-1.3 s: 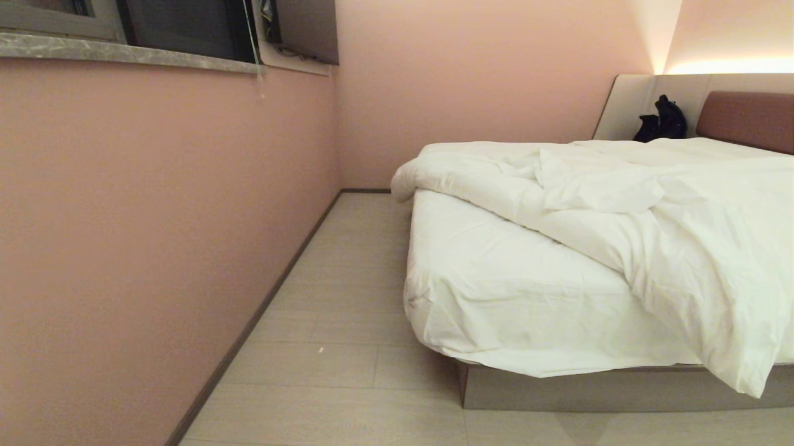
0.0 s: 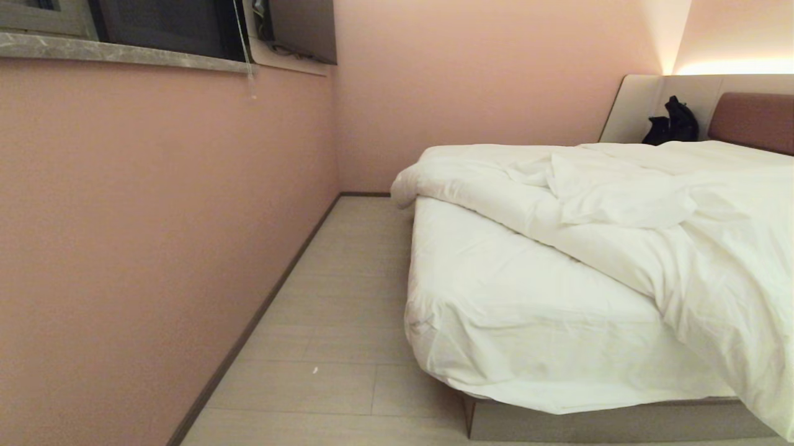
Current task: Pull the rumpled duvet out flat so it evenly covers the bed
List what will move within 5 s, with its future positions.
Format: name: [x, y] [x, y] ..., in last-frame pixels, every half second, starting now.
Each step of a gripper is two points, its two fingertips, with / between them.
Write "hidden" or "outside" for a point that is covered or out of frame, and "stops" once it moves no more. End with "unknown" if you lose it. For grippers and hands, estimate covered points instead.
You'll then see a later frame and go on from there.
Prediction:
white duvet: [638, 232] [637, 235] [637, 238] [635, 242] [625, 253] [611, 262] [594, 270] [575, 275] [542, 278] [509, 279] [485, 278]

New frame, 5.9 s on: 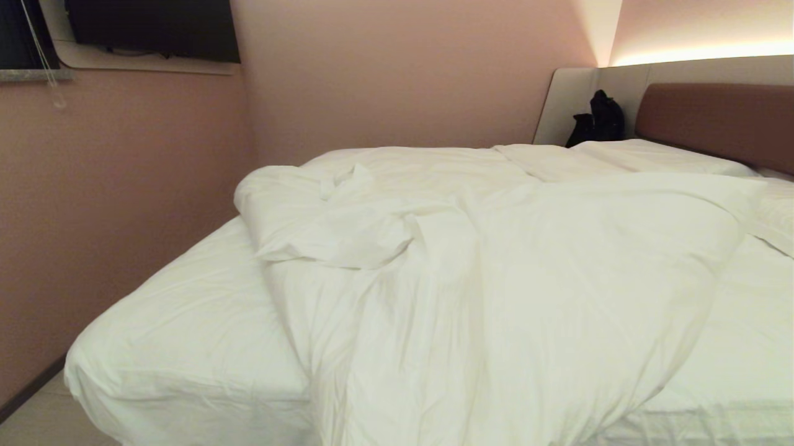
robot's left gripper: outside outside [70, 236]/[71, 235] [227, 184]/[228, 183] [267, 213]/[268, 212] [268, 239]/[285, 225] [262, 260]/[290, 231] [254, 270]/[288, 235] [269, 268]/[303, 233] [281, 263]/[314, 229] [294, 256]/[327, 223]

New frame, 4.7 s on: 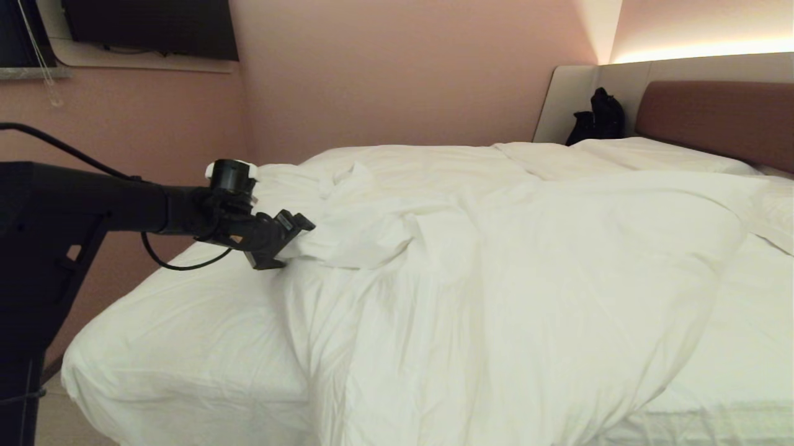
white duvet: [485, 278] [485, 278] [485, 278] [485, 278] [485, 278] [485, 277] [484, 276] [467, 274] [431, 271] [394, 280] [372, 293]
robot's left gripper: [285, 261]/[319, 228] [298, 252]/[331, 219] [310, 245]/[342, 213] [313, 251]/[344, 220] [327, 241]/[335, 233] [330, 236]/[331, 235] [307, 231]/[309, 230] [200, 210]/[202, 209] [37, 179]/[41, 177] outside outside

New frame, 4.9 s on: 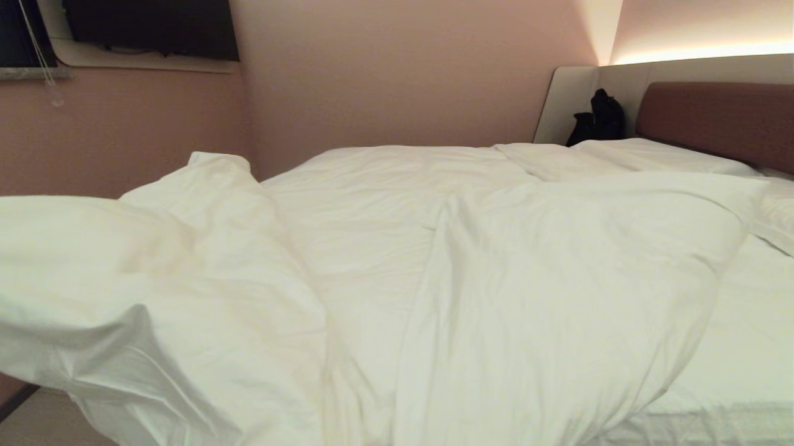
white duvet: [370, 291] [378, 299] [383, 305] stops
robot's left gripper: outside outside outside outside outside outside outside outside outside [11, 249]/[13, 248] [43, 275]/[45, 274]

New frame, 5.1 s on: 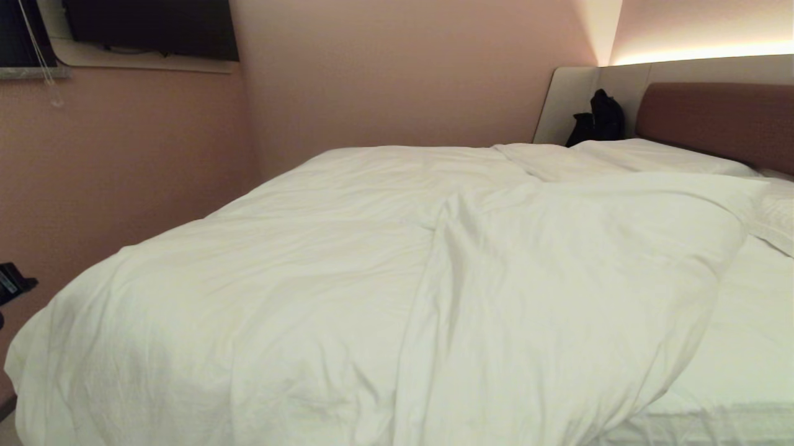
robot's left gripper: [47, 280]/[48, 279] [55, 307]/[77, 293] [58, 315]/[91, 290] [56, 313]/[93, 283] [70, 328]/[112, 300] [92, 327]/[134, 307] [96, 334]/[138, 313] [105, 335]/[133, 324] [105, 334]/[126, 325] [77, 334]/[79, 333] [35, 341]/[37, 340]

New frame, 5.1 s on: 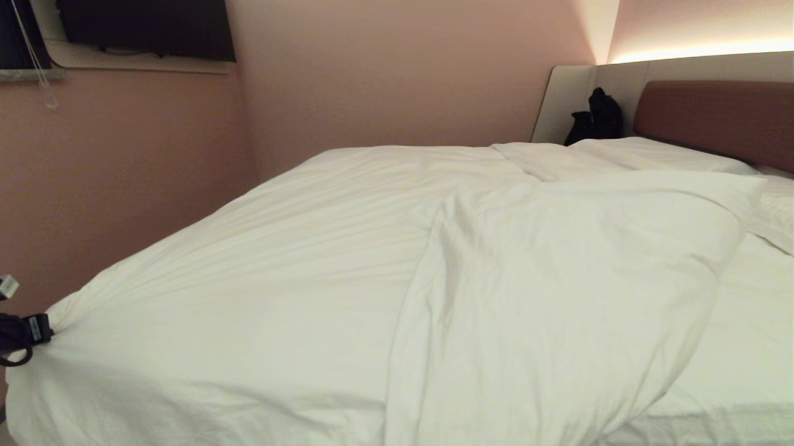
robot's left gripper: [32, 342]/[35, 342] [15, 352]/[27, 349] [22, 350]/[64, 337] outside/[40, 288] outside outside outside outside outside outside outside

